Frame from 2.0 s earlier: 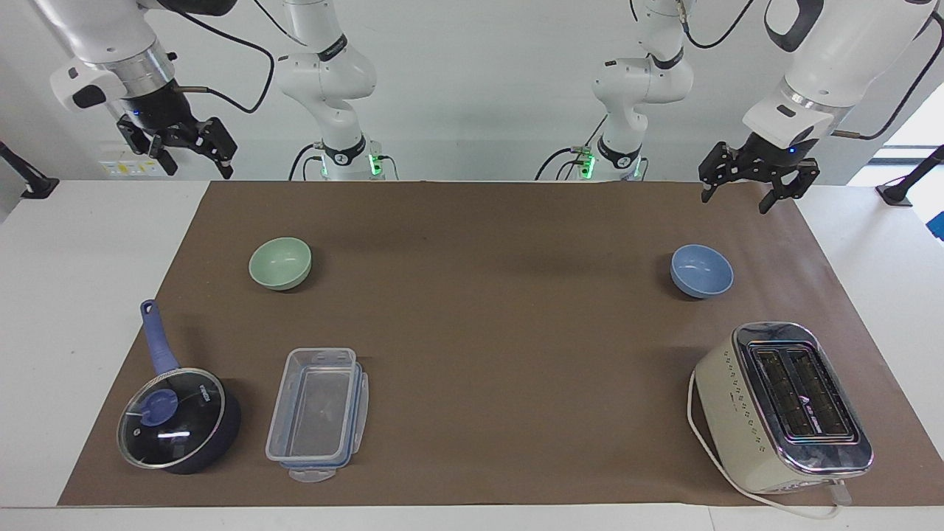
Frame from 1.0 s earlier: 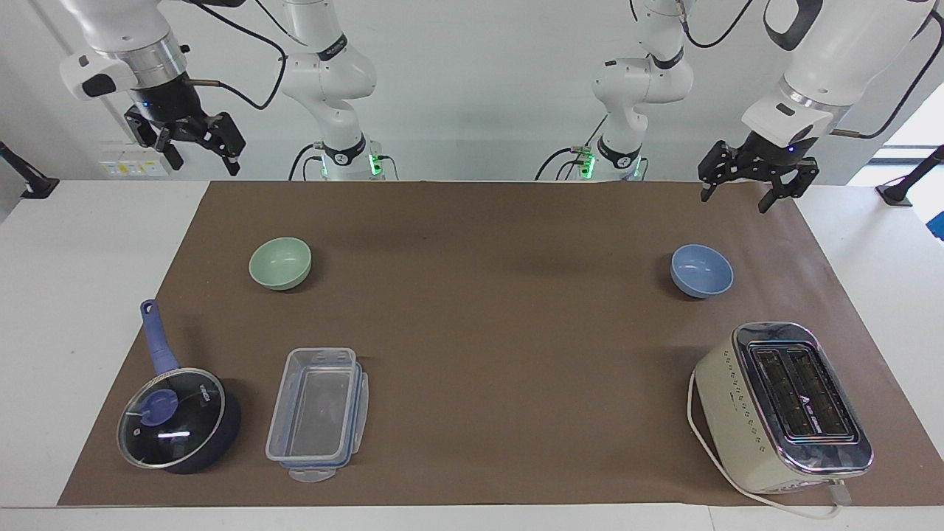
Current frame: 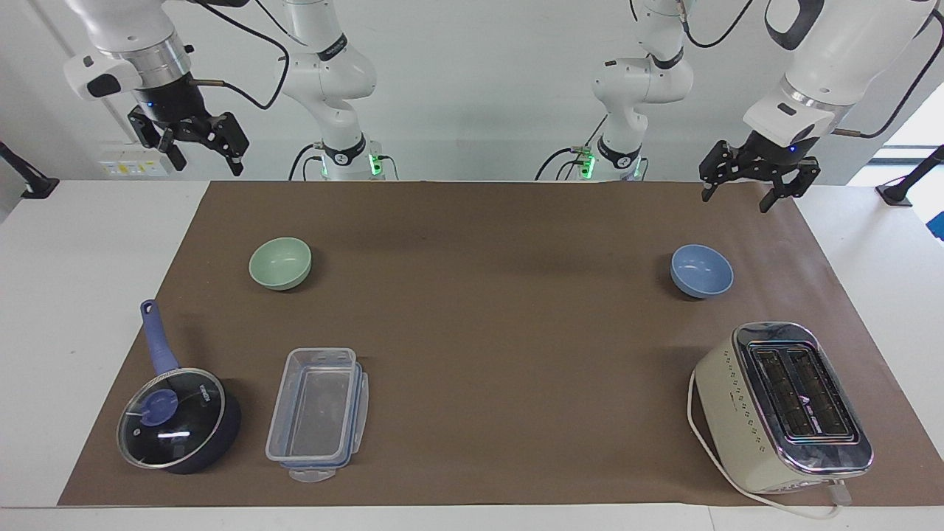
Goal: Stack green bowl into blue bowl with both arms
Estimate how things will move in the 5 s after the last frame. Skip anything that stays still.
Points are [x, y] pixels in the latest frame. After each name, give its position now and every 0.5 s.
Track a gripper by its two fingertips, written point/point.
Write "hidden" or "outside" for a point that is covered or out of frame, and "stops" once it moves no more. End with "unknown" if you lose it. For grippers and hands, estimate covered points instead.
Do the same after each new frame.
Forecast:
robot's left gripper: [708, 198]/[762, 207] [708, 198]/[762, 207] [708, 198]/[762, 207] [708, 198]/[762, 207] [708, 198]/[762, 207] [708, 198]/[762, 207] [708, 198]/[762, 207] [708, 198]/[761, 207] [710, 196]/[762, 205] [708, 196]/[759, 206] [701, 210]/[746, 220]

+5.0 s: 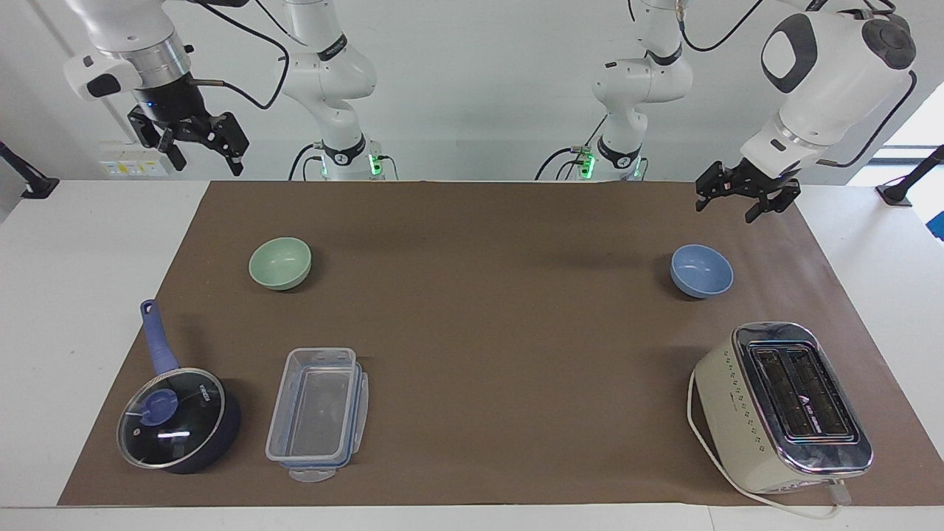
blue bowl: [702, 271] [702, 271] [702, 271] [702, 271] [702, 271] [702, 271] [700, 267] [641, 256] [564, 255] [501, 261] [490, 261]
robot's left gripper: [701, 209]/[747, 219] [711, 226]/[753, 233] [712, 238]/[751, 244] [709, 248]/[745, 253] [714, 267]/[746, 270] [719, 275]/[727, 276] [722, 269]/[724, 269] [670, 263]/[671, 264] [586, 262]/[587, 262] [521, 266]/[522, 267] [513, 266]/[516, 267]

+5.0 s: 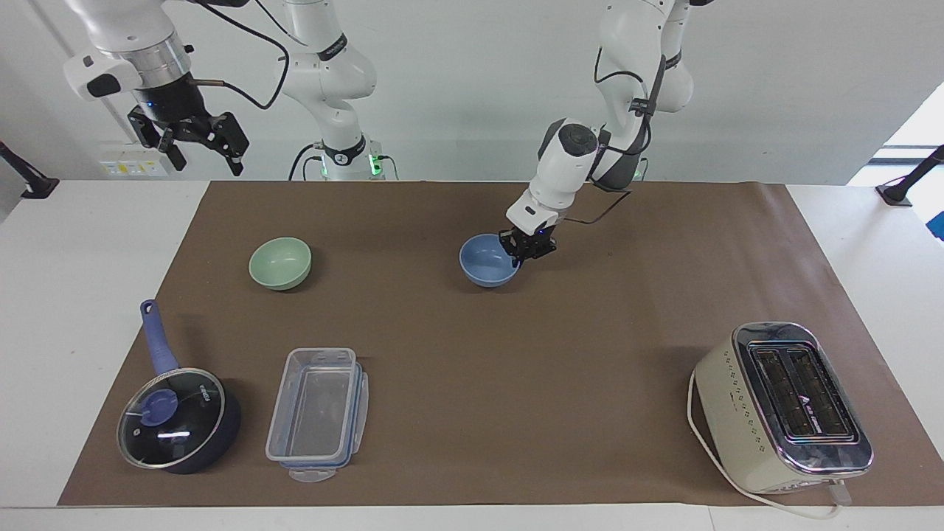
robot's left gripper: [513, 266]/[516, 266] [501, 266]/[531, 270] [540, 260]/[580, 265] [645, 219]/[692, 227] [698, 195]/[749, 205] [699, 197]/[751, 207] [702, 197]/[755, 207] [702, 197]/[754, 206] [702, 197]/[755, 206] [713, 197]/[766, 206] [714, 197]/[766, 205]
robot's right gripper: [183, 167]/[237, 172] [183, 167]/[237, 172] [183, 167]/[237, 172] [183, 167]/[237, 172] [183, 167]/[237, 172] [183, 167]/[237, 172] [183, 167]/[237, 172] [184, 167]/[237, 172] [203, 223]/[252, 225] [215, 256]/[258, 255] [230, 265]/[270, 263]

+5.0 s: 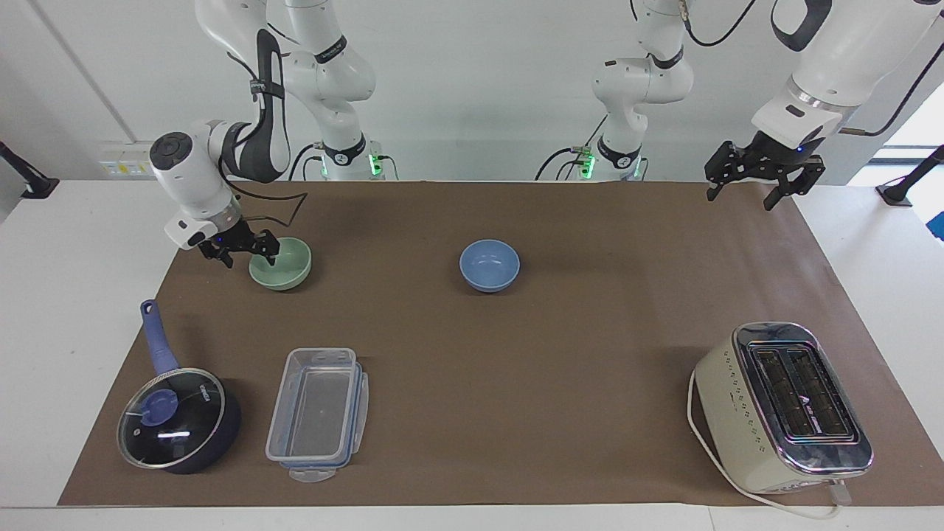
green bowl: [280, 264] [280, 264] [278, 263] [275, 256] [294, 246] [369, 245] [437, 248] [477, 253] [489, 255] stops
robot's right gripper: [231, 265]/[271, 263] [239, 267]/[268, 266] [251, 269]/[253, 269] [244, 259]/[246, 259] [277, 249]/[279, 248] [363, 247]/[365, 247] [430, 249]/[433, 249] [449, 254]/[451, 254] [458, 255]/[460, 255] stops

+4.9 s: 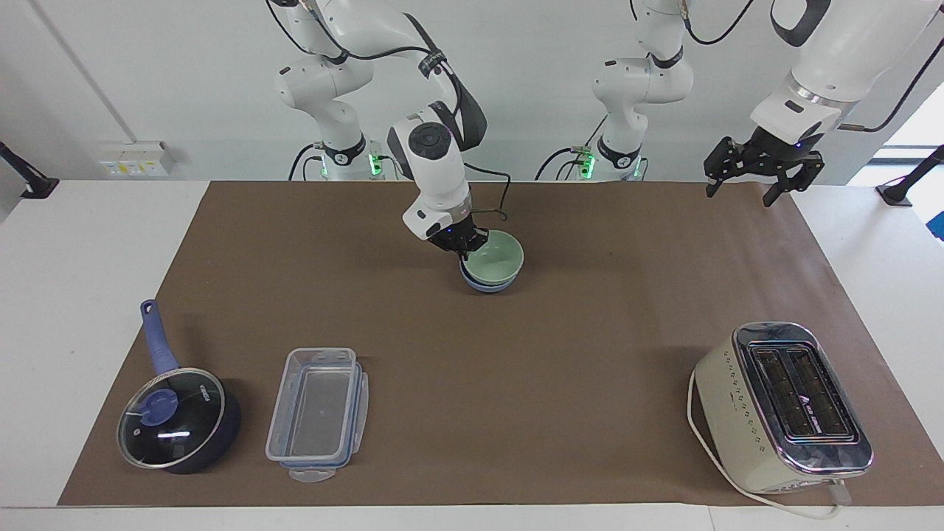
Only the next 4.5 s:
robot's right gripper: [463, 258]/[465, 258] [461, 259]/[463, 259] [452, 259]/[475, 260] [412, 260]/[454, 262] [344, 250]/[391, 255] [260, 207]/[310, 213] [217, 180]/[267, 188] [206, 181]/[257, 185] stops

